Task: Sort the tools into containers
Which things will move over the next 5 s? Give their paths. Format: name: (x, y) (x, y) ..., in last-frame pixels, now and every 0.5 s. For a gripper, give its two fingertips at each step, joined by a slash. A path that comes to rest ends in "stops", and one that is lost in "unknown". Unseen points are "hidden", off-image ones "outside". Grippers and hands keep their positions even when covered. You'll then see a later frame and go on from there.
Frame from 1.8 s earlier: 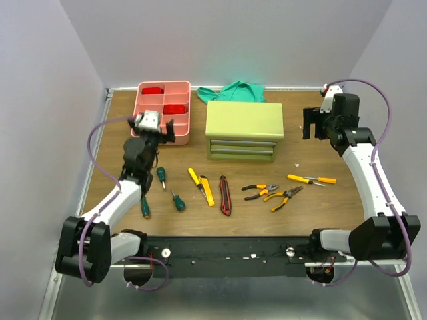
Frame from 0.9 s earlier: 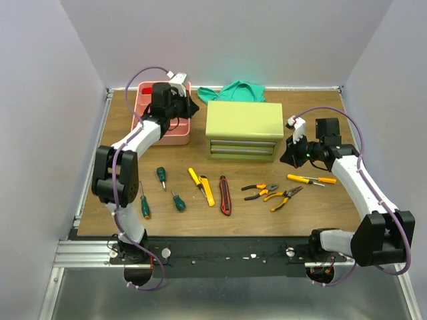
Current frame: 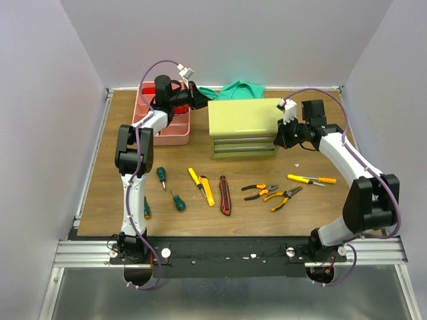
green drawer with black lining: (244, 134) (249, 130) stops
robot's left gripper: (214, 101)/(214, 101) (216, 109)/(216, 109) (220, 119)/(220, 119) (189, 82)/(191, 83) (222, 112)/(223, 113) (229, 106)/(231, 107) (233, 92)/(235, 94) (233, 103)/(235, 105) (234, 108)/(235, 109) stops
robot's right gripper: (275, 142)/(275, 142) (274, 128)/(274, 128) (284, 125)/(284, 125) (281, 139)/(288, 140) (276, 140)/(277, 144) (279, 133)/(281, 137) (286, 131)/(288, 135) (285, 130)/(286, 134) (284, 119)/(284, 122) (282, 116)/(282, 120) (277, 114)/(276, 118)

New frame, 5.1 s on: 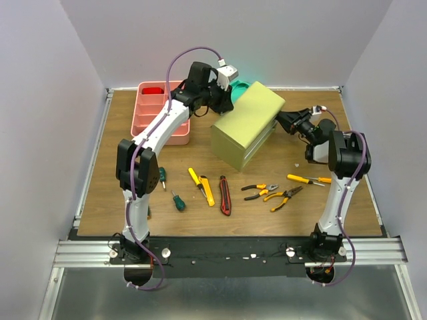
green drawer with black lining: (252, 129) (250, 128) (252, 131) (258, 135) (266, 140) (269, 142) stops
yellow and black screwdriver: (304, 180) (304, 180) (304, 180) (304, 180) (304, 180) (304, 180) (304, 180) (304, 180) (304, 180) (304, 180) (305, 170)
robot's left gripper: (232, 107)/(233, 108) (230, 105)/(231, 106) (233, 106)/(234, 108) (234, 106)/(235, 108) (234, 106)/(235, 107) (233, 104)/(235, 106) (203, 100)/(211, 104) (188, 113)/(199, 118) (177, 114)/(189, 118) (173, 116)/(185, 119) (173, 117)/(184, 120)
robot's right gripper: (276, 113)/(275, 117) (270, 113)/(270, 113) (277, 121)/(277, 121) (285, 127)/(285, 127) (299, 138)/(299, 138) (304, 138)/(306, 141) (312, 158)/(319, 152) (310, 176)/(315, 163) (300, 178)/(304, 165) (295, 180)/(297, 169) (297, 175)/(298, 172)

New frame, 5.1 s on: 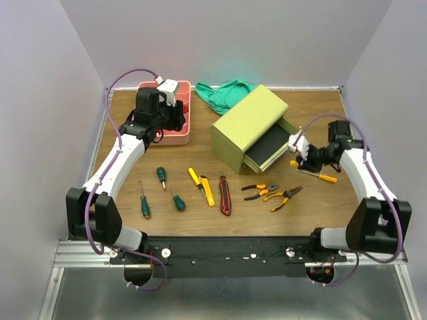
yellow and black screwdriver: (305, 168) (291, 135) (289, 125) (281, 135) (271, 140) stops
thin orange screwdriver: (320, 176) (320, 176) (320, 176) (320, 176) (320, 176) (319, 175) (319, 171) (316, 140) (300, 125) (282, 134) (276, 138)
robot's left gripper: (174, 116)/(185, 120) (177, 114)/(187, 116) (176, 115)/(187, 117) (176, 115)/(187, 118) (177, 114)/(188, 117) (176, 120)/(186, 123) (177, 120)/(187, 123) (178, 113)/(188, 116) (184, 113)/(194, 116) (185, 119)/(195, 122) (190, 120)/(199, 123)
robot's right gripper: (298, 167)/(299, 164) (288, 127)/(290, 127) (291, 115)/(293, 117) (284, 114)/(291, 125) (309, 126)/(323, 120) (320, 172)/(324, 157) (326, 181)/(327, 171) (328, 146)/(328, 146) (300, 135)/(300, 135) (281, 142)/(281, 142) (272, 138)/(278, 148)

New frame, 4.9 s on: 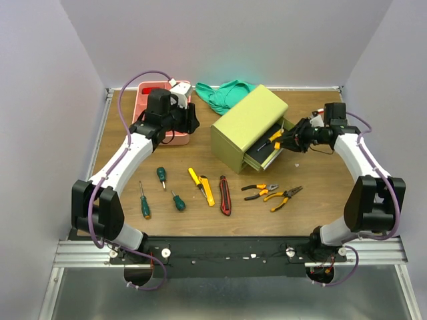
thin orange screwdriver: (279, 137) (260, 145) (260, 148) stops
stubby green screwdriver: (161, 177) (161, 177) (161, 177) (162, 177) (162, 169) (214, 127) (257, 127) (269, 132) (270, 145) stops
robot's left gripper: (189, 120)/(199, 123) (193, 115)/(203, 118) (167, 147)/(179, 148) (156, 173)/(168, 170) (162, 173)/(164, 173) (212, 123)/(215, 124) (259, 131)/(261, 133) (266, 137)/(269, 139) (267, 119)/(276, 124) (181, 121)/(196, 123) (137, 190)/(148, 185)
robot's right gripper: (276, 140)/(278, 145) (278, 130)/(286, 140) (286, 138)/(298, 140) (286, 139)/(300, 140) (286, 142)/(300, 143) (288, 141)/(303, 143) (292, 147)/(307, 150) (296, 150)/(312, 152) (297, 151)/(312, 154) (297, 149)/(312, 152) (297, 146)/(312, 150)

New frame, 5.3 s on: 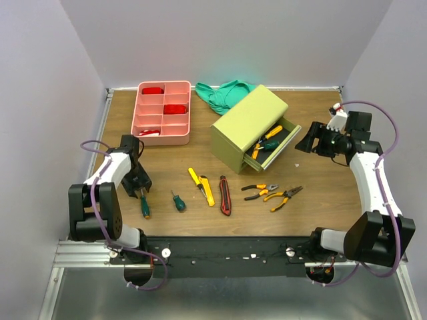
long green screwdriver: (144, 202) (167, 168) (204, 111) (246, 120) (266, 145) (269, 151) stops
stubby green screwdriver: (178, 202) (178, 202) (178, 202) (178, 202) (178, 202) (178, 202) (178, 202) (179, 194) (184, 157) (213, 128) (266, 135)
robot's left gripper: (138, 196)/(147, 191) (149, 194)/(149, 194) (199, 102)/(199, 102) (269, 125)/(269, 125) (271, 143)/(271, 143) (272, 128)/(280, 136) (198, 158)/(209, 165) (171, 193)/(184, 192) (181, 204)/(182, 204) (204, 99)/(205, 99) (271, 141)/(271, 143)
robot's right gripper: (297, 146)/(312, 150) (297, 145)/(312, 148) (298, 139)/(312, 143) (301, 127)/(316, 130) (301, 134)/(316, 139) (304, 136)/(318, 142) (303, 136)/(316, 142) (302, 136)/(315, 142) (303, 136)/(316, 143) (302, 136)/(315, 143) (302, 140)/(315, 147)

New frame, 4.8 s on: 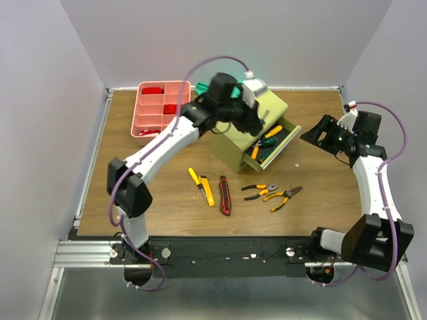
stubby green screwdriver: (260, 123) (270, 142) stops
yellow and black screwdriver: (197, 181) (197, 181) (197, 181) (197, 181) (197, 181) (197, 182) (194, 184) (206, 144) (248, 118) (274, 134) (274, 134)
robot's left gripper: (260, 125)/(261, 126) (276, 144)/(277, 146) (272, 132)/(280, 140) (253, 105)/(266, 117) (179, 165)/(191, 165) (190, 166)/(198, 166) (189, 174)/(196, 173) (198, 136)/(199, 136) (256, 96)/(257, 97) (284, 124)/(285, 125) (276, 96)/(288, 109)
robot's right gripper: (302, 136)/(315, 143) (302, 144)/(314, 151) (302, 144)/(315, 151) (303, 143)/(315, 151) (302, 143)/(315, 151) (305, 143)/(317, 150) (306, 142)/(319, 151) (308, 143)/(320, 151) (307, 143)/(319, 152) (308, 143)/(320, 152) (306, 145)/(316, 152)

